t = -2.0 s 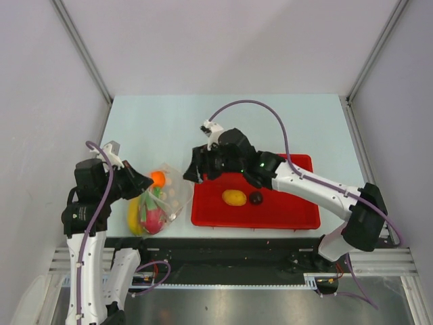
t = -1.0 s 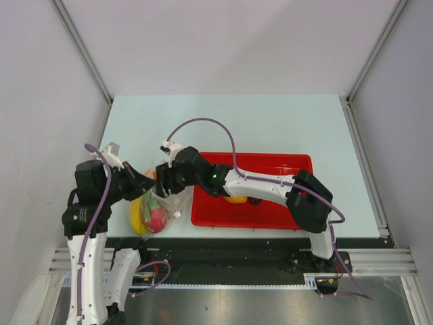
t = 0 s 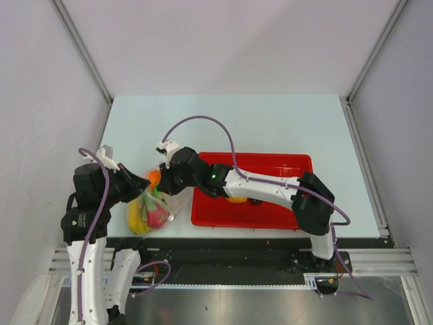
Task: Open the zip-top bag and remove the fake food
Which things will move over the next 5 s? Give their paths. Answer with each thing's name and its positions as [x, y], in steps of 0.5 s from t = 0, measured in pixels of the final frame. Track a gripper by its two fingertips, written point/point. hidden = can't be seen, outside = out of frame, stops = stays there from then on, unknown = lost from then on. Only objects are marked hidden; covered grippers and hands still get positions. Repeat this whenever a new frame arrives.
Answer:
pink dragon fruit: [156, 212] [159, 197] [145, 176] [168, 146] [259, 169] [289, 196] [294, 202] stops
orange: [156, 179] [142, 178] [148, 191] [138, 186] [144, 182] [145, 183] [148, 183] [151, 183] [152, 183] [147, 183] [145, 188]
bunch of bananas: [141, 213] [153, 212] [165, 211] [148, 216] [157, 212] [158, 214] [158, 216] [160, 215] [160, 215] [160, 213] [159, 211]
robot's left gripper: [149, 181]/[149, 181] [140, 182]/[140, 182] [141, 191]/[141, 191] [134, 184]/[134, 184] [136, 182]/[136, 182] [139, 183]/[139, 183] [143, 181]/[143, 181] [146, 182]/[146, 182] [147, 182]/[147, 182] [148, 178]/[148, 178] [152, 171]/[152, 171]
robot's right gripper: [159, 187]/[159, 187] [153, 179]/[153, 179] [140, 154]/[140, 154] [158, 118]/[158, 118] [278, 141]/[278, 141] [288, 182]/[298, 184] [240, 176]/[256, 173] [172, 167]/[181, 163] [148, 175]/[153, 173] [151, 185]/[160, 181] [143, 185]/[157, 178]

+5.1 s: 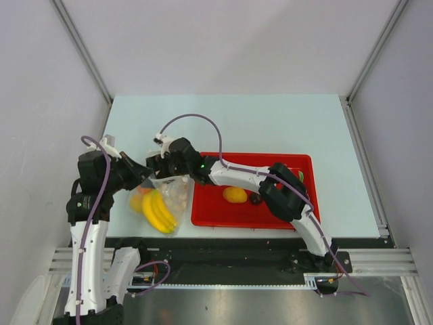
orange: [145, 189] [146, 192] [157, 174] [168, 166] [217, 179] [218, 201] [216, 204] [209, 198] [208, 204] stops
bunch of bananas: [158, 211] [160, 211] [166, 208] [164, 207] [164, 207] [164, 207] [165, 207] [167, 206] [163, 212] [166, 216] [166, 217]
yellow pear: [139, 202] [139, 204] [147, 201] hidden hidden hidden hidden hidden [145, 201] [147, 206] [148, 206]
yellow oval fruit: [235, 195] [235, 195] [235, 195] [235, 195] [235, 195] [243, 189] [238, 187] [233, 187] stops
small dark plum: [256, 198] [256, 198] [256, 198] [256, 198] [256, 198] [261, 198] [267, 195] stops
robot's left gripper: [153, 170]/[153, 170] [154, 168]/[154, 168] [148, 173]/[148, 173] [146, 178]/[146, 178] [145, 179]/[145, 179] [147, 179]/[147, 179] [148, 179]/[148, 179] [149, 179]/[149, 179] [152, 177]/[152, 177] [156, 177]/[156, 177] [158, 175]/[158, 175]
robot's right gripper: [141, 186]/[156, 179] [140, 189]/[151, 184] [148, 183]/[161, 177] [158, 174]/[172, 166] [210, 180]/[226, 174] [209, 211]/[226, 202] [198, 180]/[216, 171] [153, 157]/[163, 153] [155, 184]/[169, 185] [155, 191]/[170, 194] [161, 199]/[176, 201]

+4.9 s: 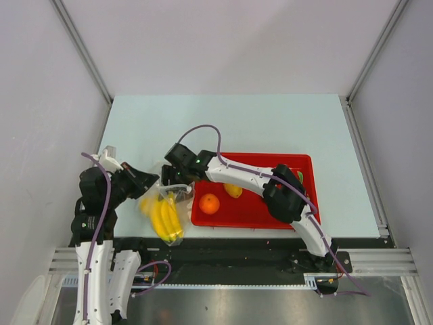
clear zip-top bag: [165, 202] [166, 202] [166, 202] [167, 201] [167, 199] [167, 197] [166, 197] [166, 198] [163, 196] [164, 192] [164, 190]
bunch of bananas: [166, 217] [165, 215] [165, 214] [166, 213] [170, 210] [170, 205] [168, 196] [151, 163] [199, 136] [243, 168] [257, 199]
yellow oval fruit: [233, 187] [233, 187] [233, 187] [233, 187] [233, 187] [233, 187] [233, 187] [233, 187] [233, 187] [232, 187] [218, 181]
robot's left gripper: [157, 175]/[157, 175] [158, 178]/[158, 178] [158, 180]/[158, 180] [159, 181]/[159, 181] [159, 181]/[159, 181] [158, 181]/[158, 181] [156, 184]/[156, 184] [156, 189]/[156, 189] [155, 187]/[155, 187] [153, 183]/[153, 183] [155, 182]/[155, 182]
robot's right gripper: [161, 199]/[175, 201] [158, 196]/[175, 201] [155, 193]/[173, 200] [160, 192]/[168, 197] [163, 191]/[166, 192] [157, 188]/[160, 188] [155, 180]/[158, 181] [149, 143]/[151, 145] [187, 110]/[189, 111] [240, 169]/[242, 169] [237, 187]/[249, 185]

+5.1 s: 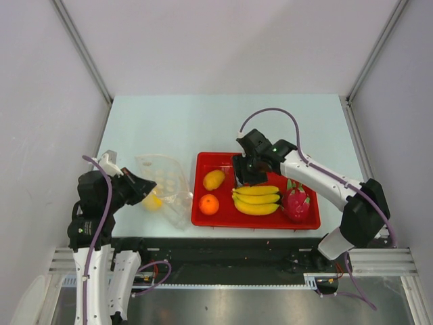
clear zip-top bag: [164, 190] [164, 190] [164, 190] [165, 191] [167, 194] [166, 199] [164, 203] [163, 204] [160, 202] [154, 194] [153, 190]
yellow pear: [152, 201] [152, 201] [152, 201] [152, 201] [151, 201] [149, 210] [150, 213] [151, 190] [169, 168] [228, 159] [243, 168]
yellow oval fruit: [214, 179] [218, 170] [220, 170] hidden hidden [220, 170] stops
robot's left gripper: [155, 182]/[155, 182] [155, 183]/[155, 183] [155, 184]/[155, 184] [155, 181]/[155, 181] [158, 180]/[158, 180] [161, 182]/[161, 182] [161, 183]/[161, 183] [158, 184]/[158, 184] [155, 188]/[155, 188] [143, 176]/[143, 176] [130, 162]/[147, 147]
robot's right gripper: [236, 187]/[250, 184] [187, 156]/[197, 152] [146, 166]/[148, 166] [152, 184]/[154, 183] [150, 186]/[156, 185] [149, 192]/[157, 190] [153, 197]/[153, 197] [151, 178]/[151, 178] [160, 141]/[160, 141] [234, 137]/[234, 137] [251, 160]/[252, 160]

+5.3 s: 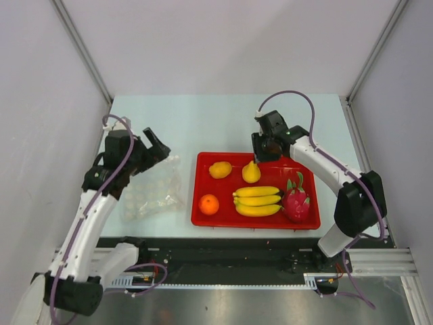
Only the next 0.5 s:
robot's left gripper: [148, 161]/[168, 149] [188, 174]/[201, 178]
robot's right gripper: [255, 162]/[263, 161] [248, 162]/[273, 161]

